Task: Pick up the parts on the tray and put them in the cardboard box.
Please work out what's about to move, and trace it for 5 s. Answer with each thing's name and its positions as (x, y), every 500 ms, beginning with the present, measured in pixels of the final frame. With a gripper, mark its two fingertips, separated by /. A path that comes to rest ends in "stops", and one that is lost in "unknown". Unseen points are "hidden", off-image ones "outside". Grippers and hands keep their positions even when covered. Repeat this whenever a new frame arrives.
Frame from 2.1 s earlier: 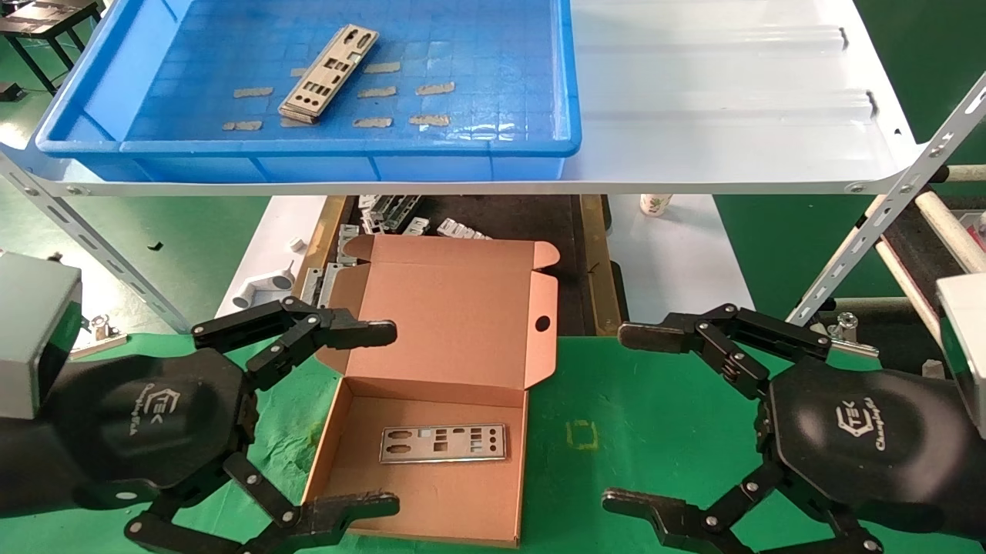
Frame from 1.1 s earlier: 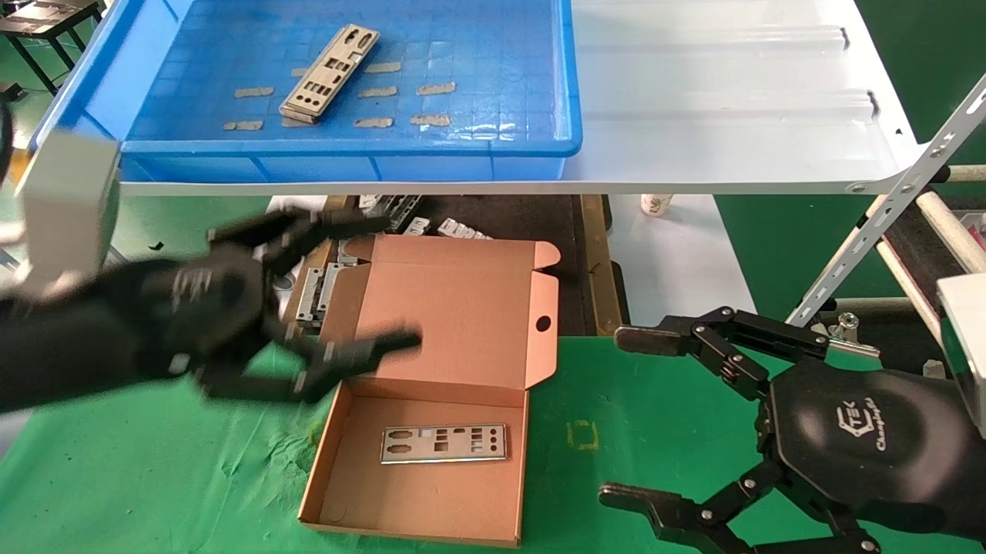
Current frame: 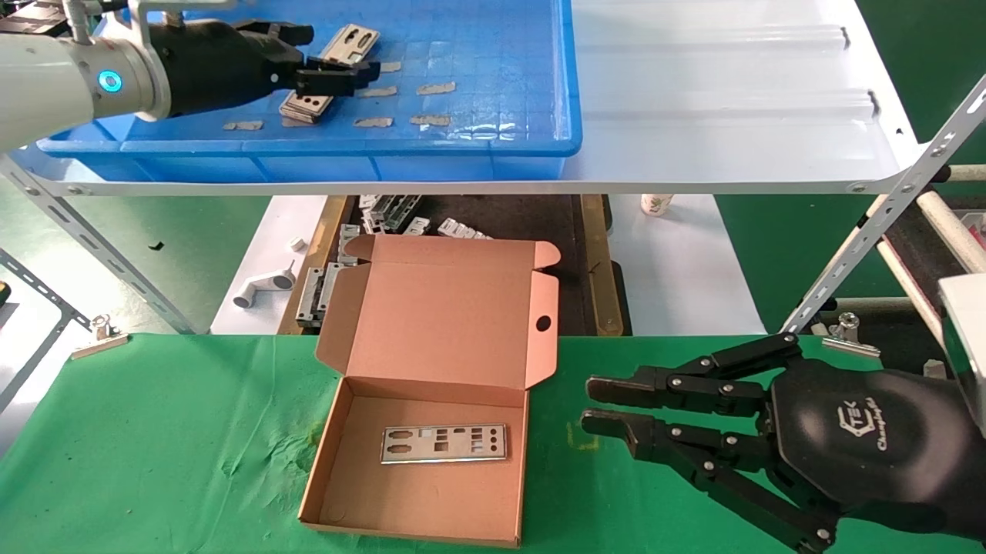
metal I/O shield plate: (330, 71) (330, 71) (330, 71) (329, 67) (326, 53) (320, 40) (312, 53) (305, 54) stops
metal I/O shield plate: (330, 74) (330, 74) (330, 74) (329, 71) (326, 58) (320, 44) (312, 56) (305, 57) stops
metal I/O shield plate: (330, 75) (330, 75) (330, 75) (329, 74) (327, 63) (322, 49) (314, 60) (306, 60) stops
left gripper: (311, 32)/(377, 71) (313, 42)/(379, 77) (314, 48)/(373, 75) (320, 48)/(364, 70) (322, 37)/(356, 55) (318, 24)/(351, 43) (307, 34)/(344, 53) (292, 27)/(344, 41) (283, 29)/(344, 41) (273, 32)/(345, 40) (281, 37)/(338, 45)

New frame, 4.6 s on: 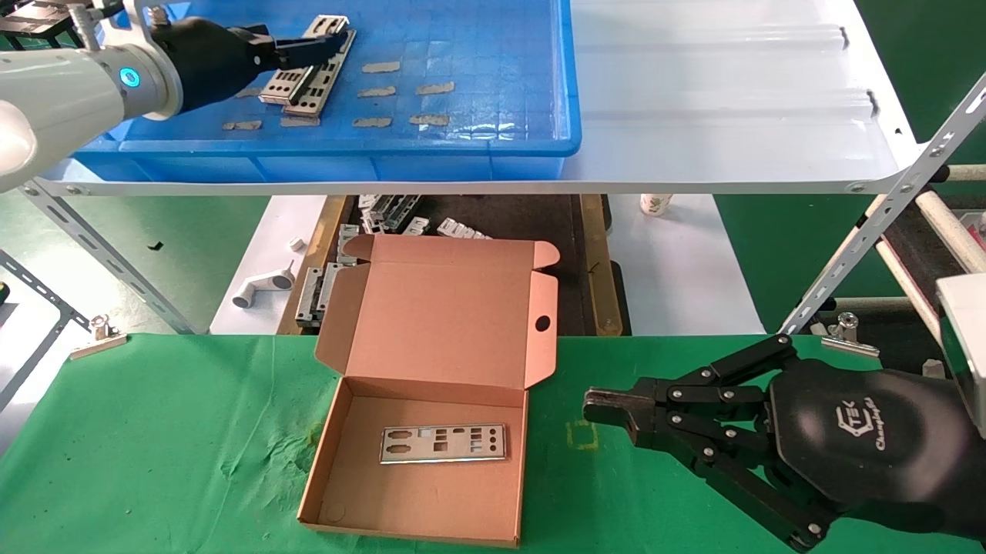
metal I/O shield plate: (303, 57) (303, 57) (299, 45) (291, 26) hidden hidden hidden hidden (441, 440) stops
left gripper: (271, 32)/(345, 40) (283, 38)/(336, 47) (287, 27)/(329, 37) (285, 6)/(322, 15) (314, 0)/(347, 1) (367, 0)/(396, 3) (398, 147)/(416, 164) (430, 293)/(436, 324) (459, 419)/(454, 460) (458, 386)/(458, 452) (458, 352)/(461, 443)

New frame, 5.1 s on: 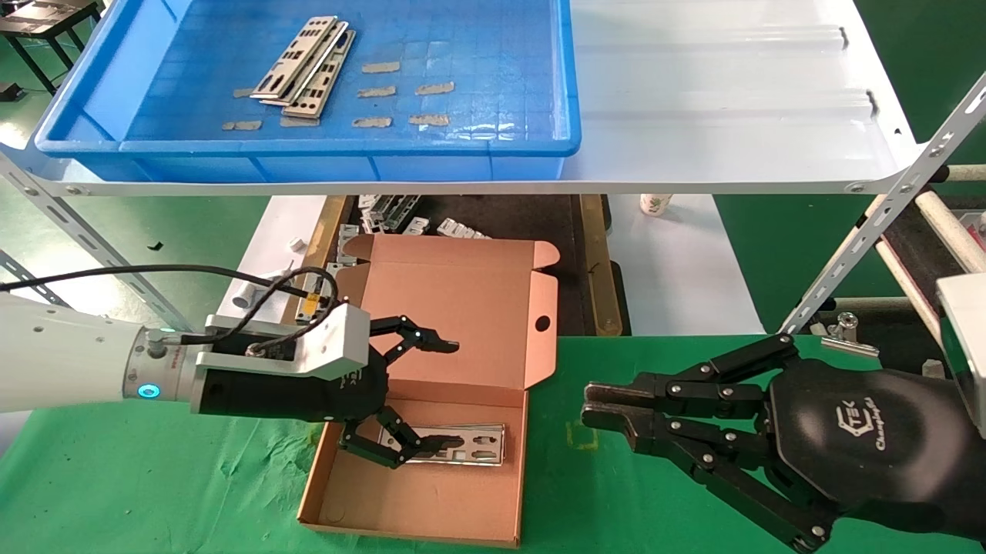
left gripper: (458, 346)/(462, 440) (445, 323)/(458, 427) (422, 312)/(437, 436) (398, 334)/(401, 506) (393, 337)/(394, 516) (393, 333)/(396, 507) stops
right gripper: (585, 392)/(582, 415) (594, 365)/(582, 448) (610, 344)/(595, 482) (619, 335)/(603, 497) stops

